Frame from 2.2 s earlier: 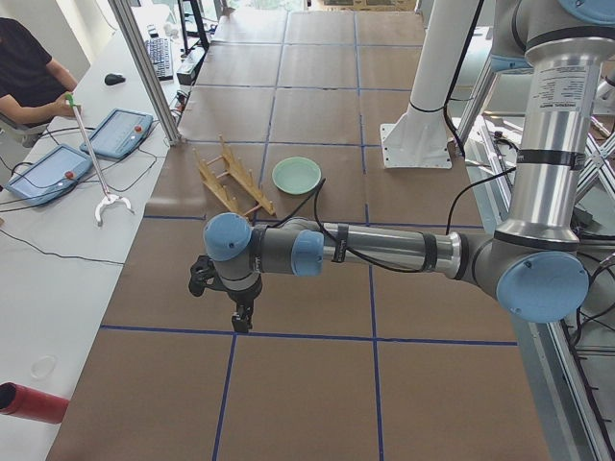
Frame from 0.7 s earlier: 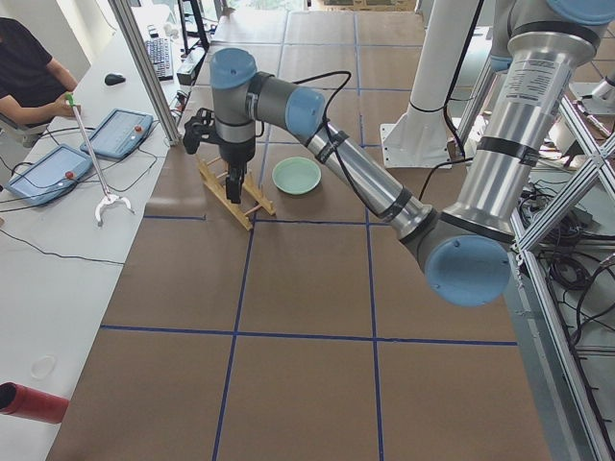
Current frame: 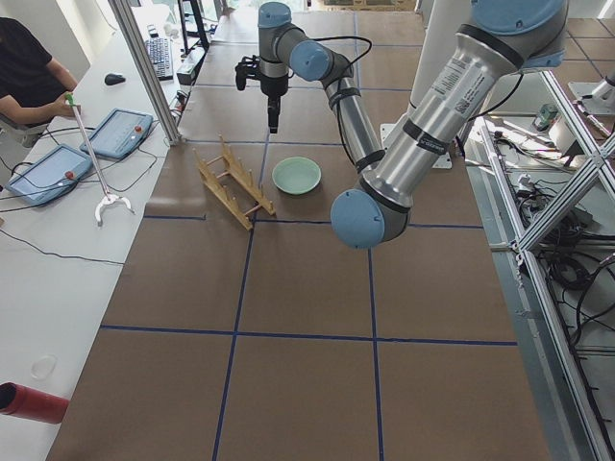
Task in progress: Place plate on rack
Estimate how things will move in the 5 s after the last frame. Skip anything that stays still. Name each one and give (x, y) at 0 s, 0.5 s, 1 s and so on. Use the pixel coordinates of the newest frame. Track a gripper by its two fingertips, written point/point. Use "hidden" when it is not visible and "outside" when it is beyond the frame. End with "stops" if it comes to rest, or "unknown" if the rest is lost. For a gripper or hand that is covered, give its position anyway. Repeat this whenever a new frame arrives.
light green plate: (296, 175) (296, 175) (296, 175) (296, 175) (296, 175) (296, 175) (295, 172) (287, 155) (280, 138) (270, 121) (246, 111)
robot's left gripper: (272, 133)/(274, 114) (287, 137)/(290, 120) (295, 159)/(297, 144) (295, 167)/(296, 152) (299, 169)/(300, 154) (301, 168)/(302, 154) (301, 167)/(302, 159) (302, 161)/(302, 160) (297, 137)/(297, 136) (273, 98)/(273, 98) (245, 64)/(245, 63)

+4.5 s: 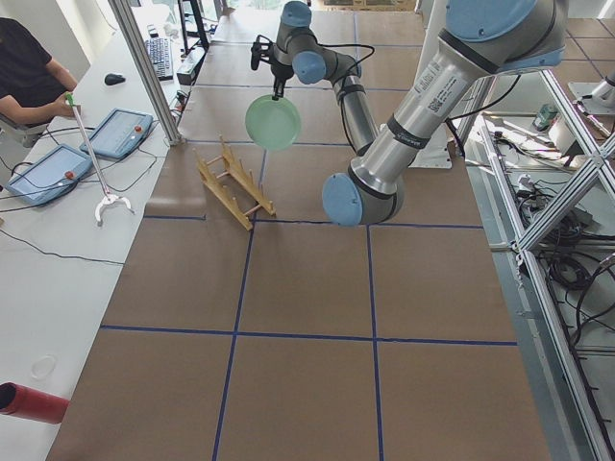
light green plate: (273, 122) (248, 112) (223, 102) (202, 98) (197, 114) (199, 124) (206, 131) (207, 137) (208, 143) (208, 147) (210, 148)
robot's left gripper: (275, 101)/(275, 101) (248, 67)/(248, 67) (219, 54)/(219, 53) (196, 71)/(196, 70) (191, 92)/(191, 91) (202, 99)/(202, 98) (204, 105)/(204, 105) (206, 112)/(206, 111) (205, 119)/(205, 119) (205, 125)/(205, 123) (211, 135)/(207, 118)

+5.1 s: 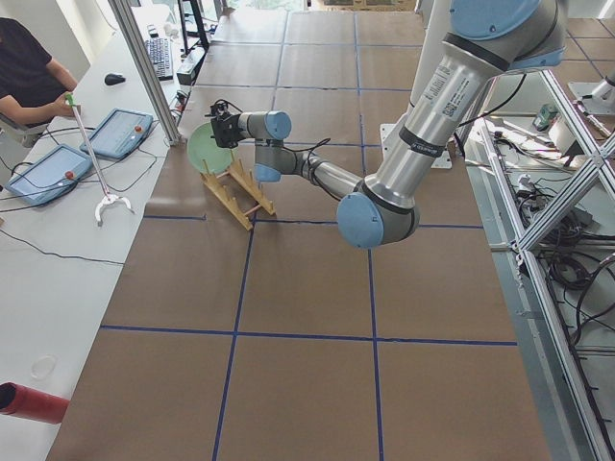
robot's left gripper: (212, 137)/(207, 116) (211, 140)/(210, 113) (212, 133)/(218, 109) (202, 150)/(214, 128) (213, 226)/(228, 200) (246, 319)/(257, 287) (261, 340)/(270, 306) (265, 342)/(274, 307) (265, 341)/(274, 306) (264, 341)/(273, 306) (260, 338)/(270, 303)

